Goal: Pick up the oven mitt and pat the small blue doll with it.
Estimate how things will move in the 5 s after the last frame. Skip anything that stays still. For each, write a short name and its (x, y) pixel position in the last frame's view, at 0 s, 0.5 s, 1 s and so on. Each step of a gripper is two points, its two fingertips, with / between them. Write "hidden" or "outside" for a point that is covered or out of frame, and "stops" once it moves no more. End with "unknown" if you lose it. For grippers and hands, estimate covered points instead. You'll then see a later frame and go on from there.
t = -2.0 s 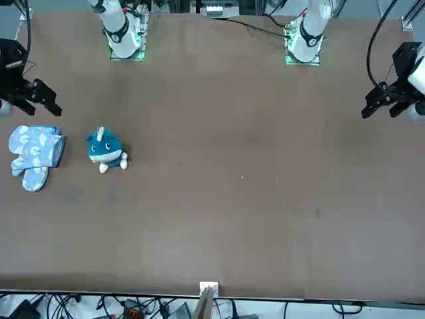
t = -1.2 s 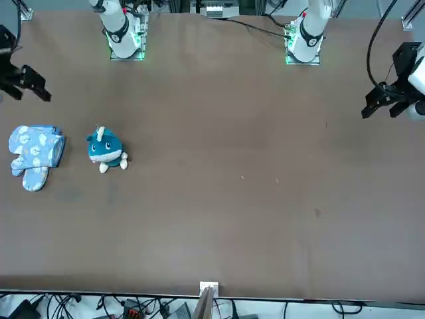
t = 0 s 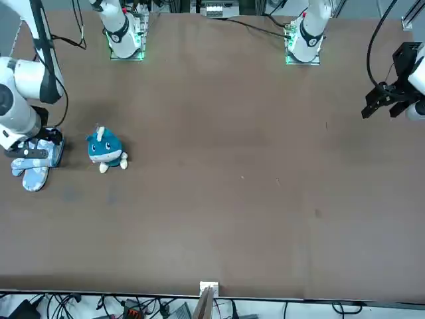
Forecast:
light blue patterned oven mitt: (37, 147) (37, 147) (36, 147) (36, 147) (35, 146) (31, 140) (40, 129) (48, 127) (58, 135) (68, 146) (74, 156)
left gripper: (60, 134)/(56, 143) (63, 140)/(53, 146) (62, 142)/(54, 146) (61, 144)/(56, 147) (59, 144)/(56, 146) (48, 142)/(46, 144) (46, 124)/(44, 126) (44, 118)/(43, 122) (52, 127)/(52, 131) (63, 140)/(63, 144) (68, 152)/(67, 156)

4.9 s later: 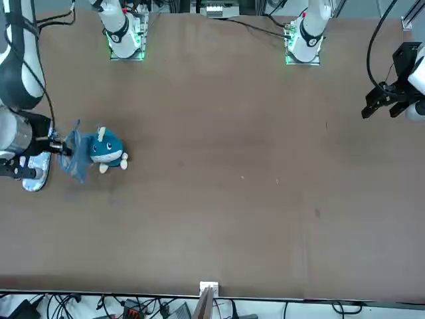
light blue patterned oven mitt: (76, 154) (67, 163) (66, 149) (76, 142) (77, 154) (63, 153) (69, 145) (78, 148) (68, 154) (37, 147) (7, 149)
left gripper: (72, 150)/(71, 154) (57, 159)/(56, 163) (58, 148)/(57, 152) (71, 142)/(71, 147) (73, 153)/(72, 157) (58, 152)/(57, 156) (60, 144)/(59, 148) (72, 147)/(72, 152) (64, 152)/(63, 156) (29, 143)/(28, 148) outside

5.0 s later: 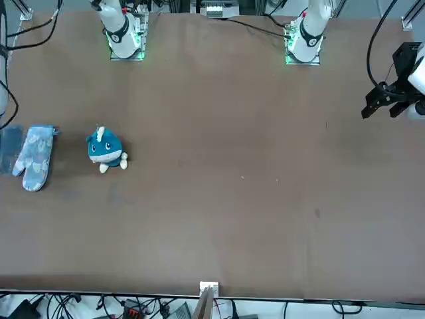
light blue patterned oven mitt: (7, 149) (1, 139) (4, 140) (18, 140) (28, 142) (34, 144) stops
left gripper: outside outside (11, 129)/(10, 133) (32, 133)/(31, 136) (48, 135)/(46, 139) (58, 139)/(54, 144) (59, 151)/(53, 158) (47, 155)/(42, 151) (42, 142)/(32, 136) (41, 125)/(21, 121) (39, 107)/(11, 106)

